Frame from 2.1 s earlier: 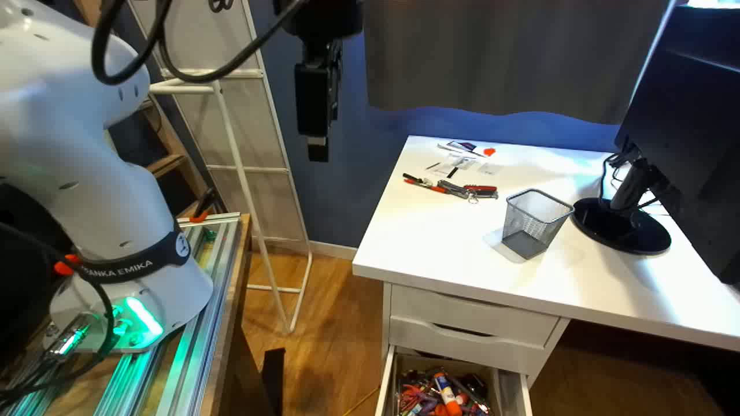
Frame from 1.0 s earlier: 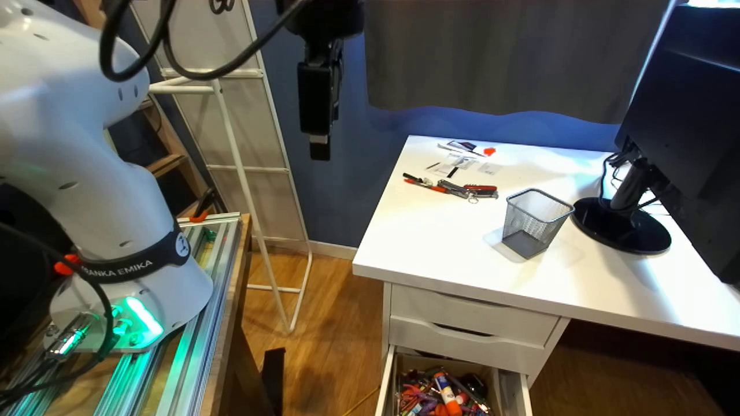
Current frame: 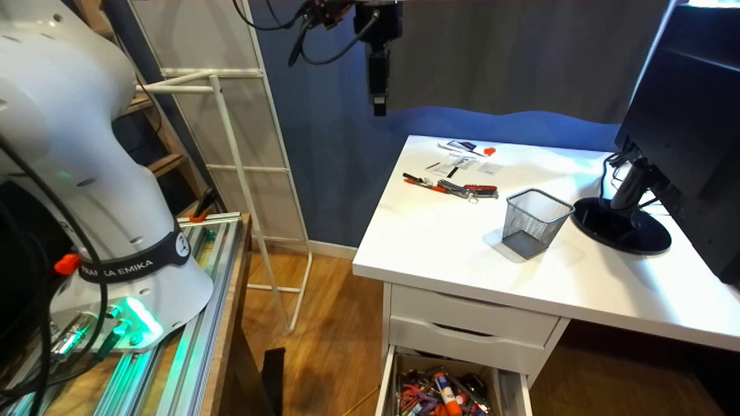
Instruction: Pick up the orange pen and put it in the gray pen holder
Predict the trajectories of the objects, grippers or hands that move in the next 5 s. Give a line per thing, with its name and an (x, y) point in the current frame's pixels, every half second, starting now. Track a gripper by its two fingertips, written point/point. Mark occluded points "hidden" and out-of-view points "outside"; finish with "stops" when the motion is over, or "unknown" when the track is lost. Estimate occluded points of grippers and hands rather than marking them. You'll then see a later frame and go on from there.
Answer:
orange pen: (428, 187) (428, 187) (428, 187) (428, 187) (428, 187) (428, 187) (428, 187) (428, 187) (428, 187) (432, 189) (454, 172)
gripper: (382, 115)/(385, 99) (421, 134)/(429, 120) (427, 143)/(435, 130) (427, 142)/(435, 129) (426, 153)/(434, 140) (423, 176)/(432, 163) (426, 187)/(431, 179) (430, 189)/(435, 182) (433, 191)/(436, 186) (438, 192)/(439, 190) (462, 181)/(464, 179)

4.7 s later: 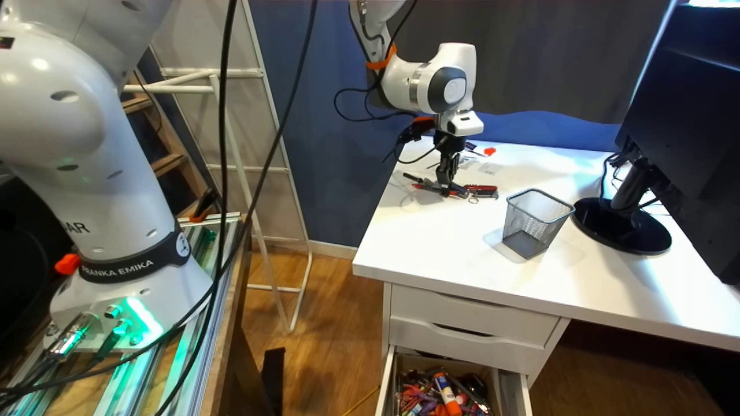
orange pen: (436, 191) (470, 156) (484, 147) (498, 141) (513, 146) (531, 159) (549, 170) (553, 184) (545, 198) (535, 206) (531, 215)
gripper: (446, 194)/(448, 192) (480, 159)/(482, 158) (513, 133)/(517, 132) (517, 130)/(521, 129) (529, 144)/(534, 143) (539, 160)/(544, 159) (563, 168)/(569, 166) (561, 181)/(568, 179) (550, 194)/(557, 192) (541, 204)/(547, 202) (538, 199)/(560, 192)

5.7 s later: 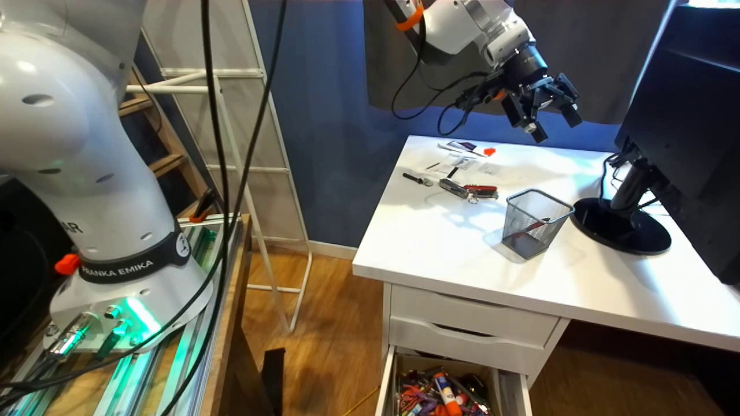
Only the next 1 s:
gripper: (546, 139)/(578, 124) (544, 129)/(562, 110) (511, 147)/(520, 125)

